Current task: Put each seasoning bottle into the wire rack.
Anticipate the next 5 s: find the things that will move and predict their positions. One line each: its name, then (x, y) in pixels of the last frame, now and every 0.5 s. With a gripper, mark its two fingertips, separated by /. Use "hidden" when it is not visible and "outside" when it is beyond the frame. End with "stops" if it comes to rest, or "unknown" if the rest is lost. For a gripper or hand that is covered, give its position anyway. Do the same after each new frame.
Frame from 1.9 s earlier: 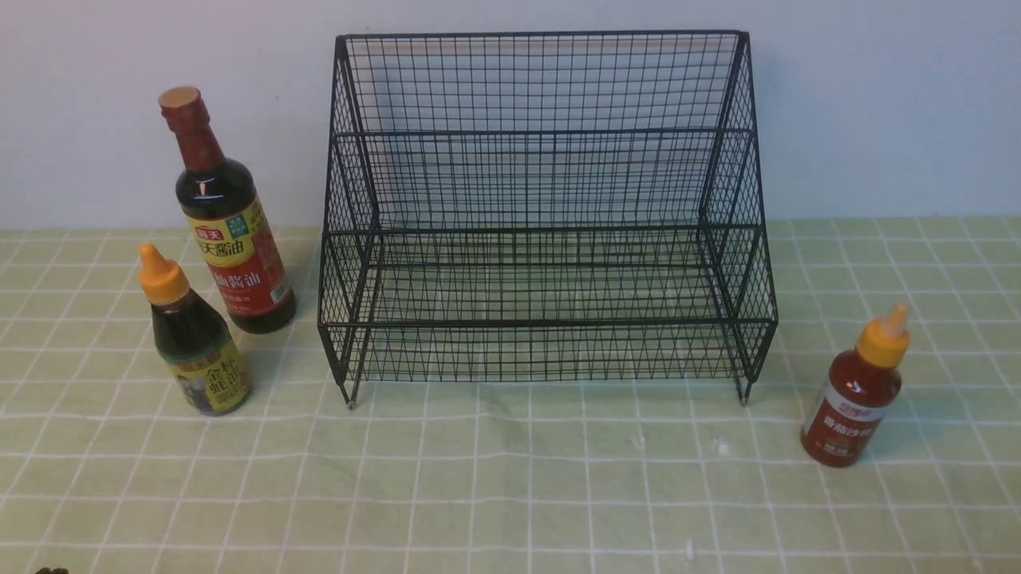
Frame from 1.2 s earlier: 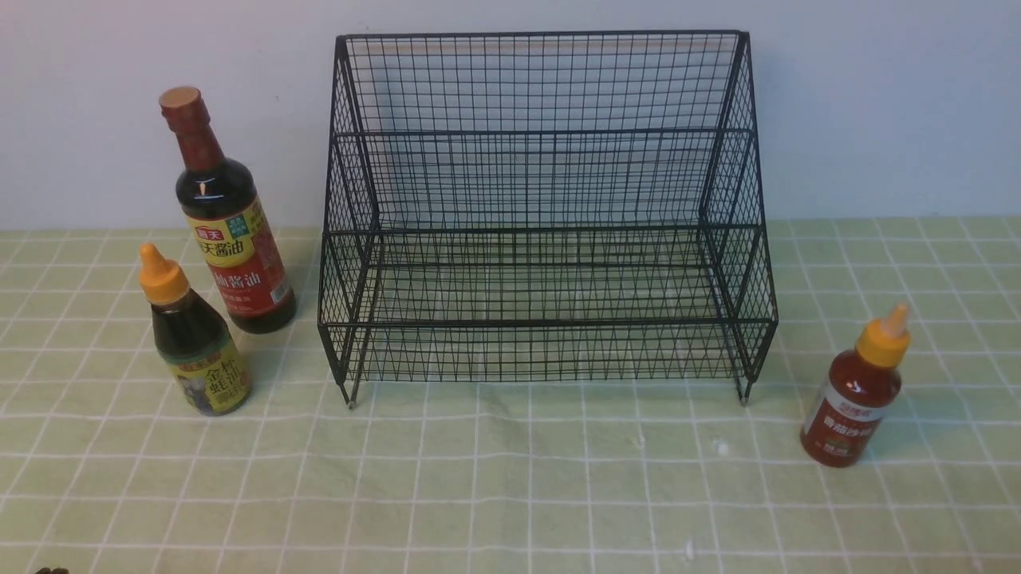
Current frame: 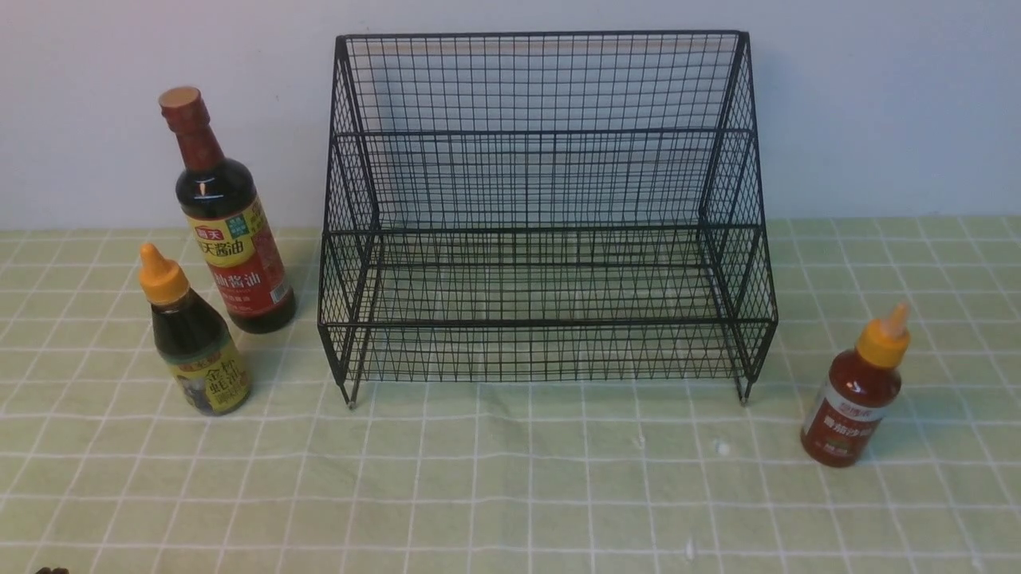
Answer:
red ketchup squeeze bottle: (855, 394) (859, 394) (864, 394) (878, 313) (835, 206) (736, 236) (723, 263) (709, 290) stops
robot's right gripper: outside (939, 250)/(1005, 246) (851, 344)/(924, 336) (904, 313)/(948, 305) (857, 94)/(899, 88) (733, 176)/(769, 165) (710, 252)/(742, 242) (706, 252)/(751, 239) outside outside outside

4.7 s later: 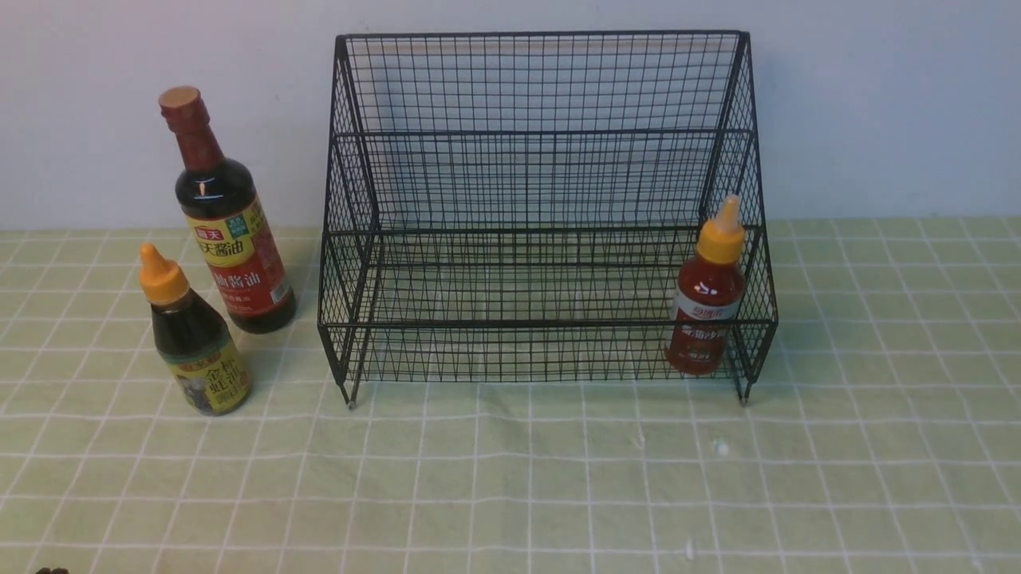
robot's left gripper: outside outside outside outside outside outside outside outside (66, 343)/(66, 343) (106, 254)/(106, 254) (115, 218)/(169, 227)

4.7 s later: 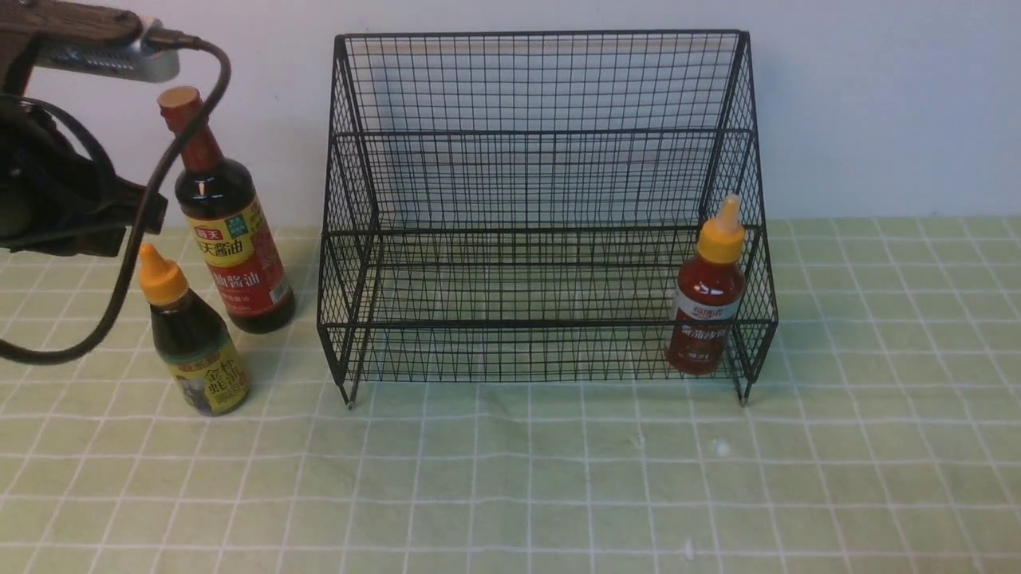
dark oyster sauce bottle with orange cap: (196, 338) (196, 338) (196, 338) (207, 281) (217, 225) (287, 251) (358, 277) (379, 290) stops
robot's left gripper: (109, 238)/(114, 239) (115, 226)/(195, 238) (158, 285)/(212, 293) (121, 320)/(164, 326) (154, 139)/(203, 141) (302, 116)/(343, 119) (340, 198)/(377, 202) (357, 236)/(395, 243) (274, 79)/(317, 88) outside (104, 38)/(133, 34)

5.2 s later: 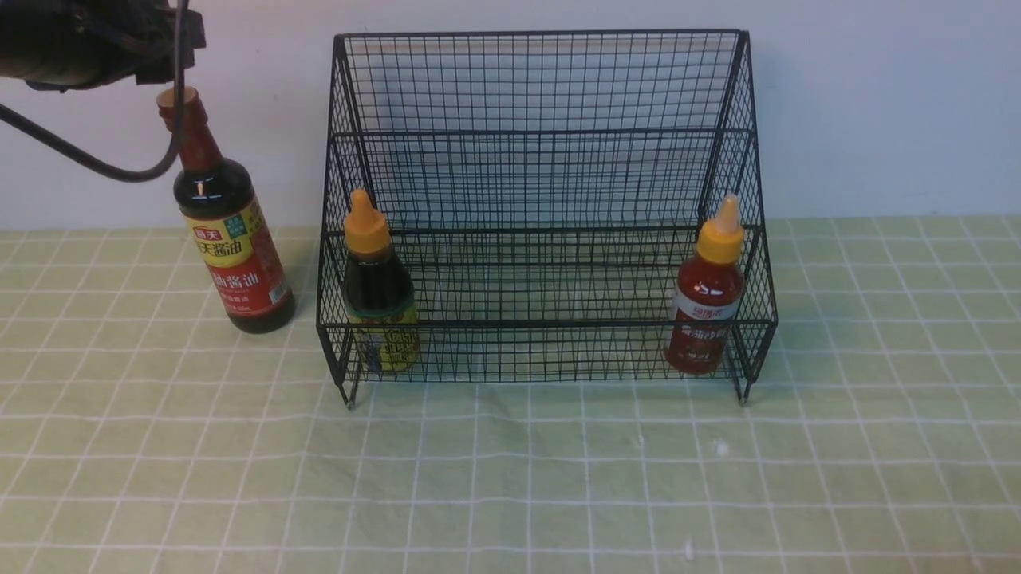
tall soy sauce bottle: (230, 223) (230, 223) (226, 226) (188, 142) (185, 2) (319, 22) (383, 22) (374, 41) (378, 74) (400, 127) (423, 181)
robot's left gripper: (127, 50)/(185, 46) (155, 106)/(229, 104) (186, 132)/(220, 131) (139, 61)/(178, 61) outside outside outside outside outside outside (395, 48)/(427, 51)

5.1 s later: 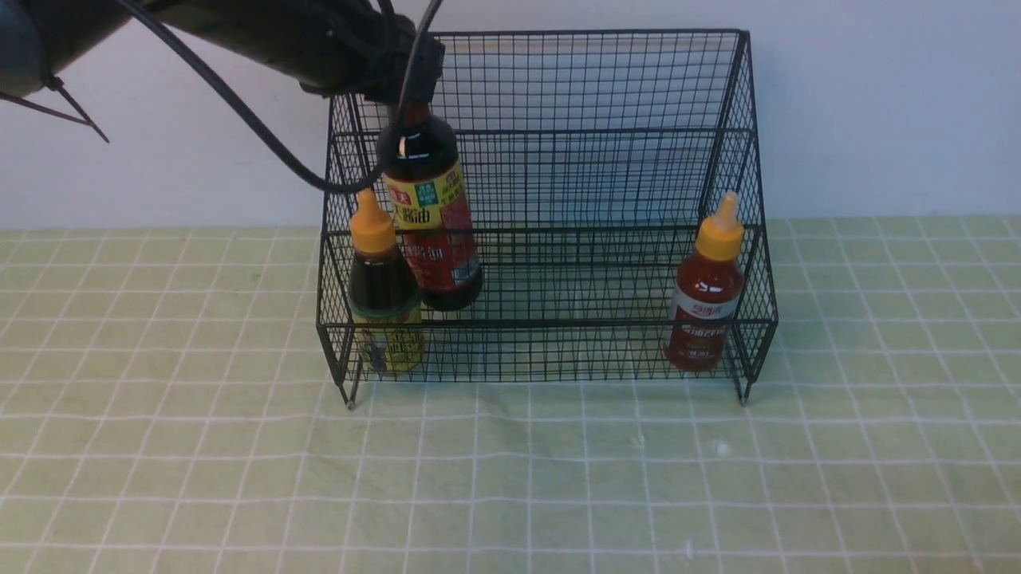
robot's left gripper: (401, 79)/(432, 82) (400, 88)/(436, 92) outside outside (49, 138)/(49, 138) outside outside (34, 564)/(34, 564) outside stops

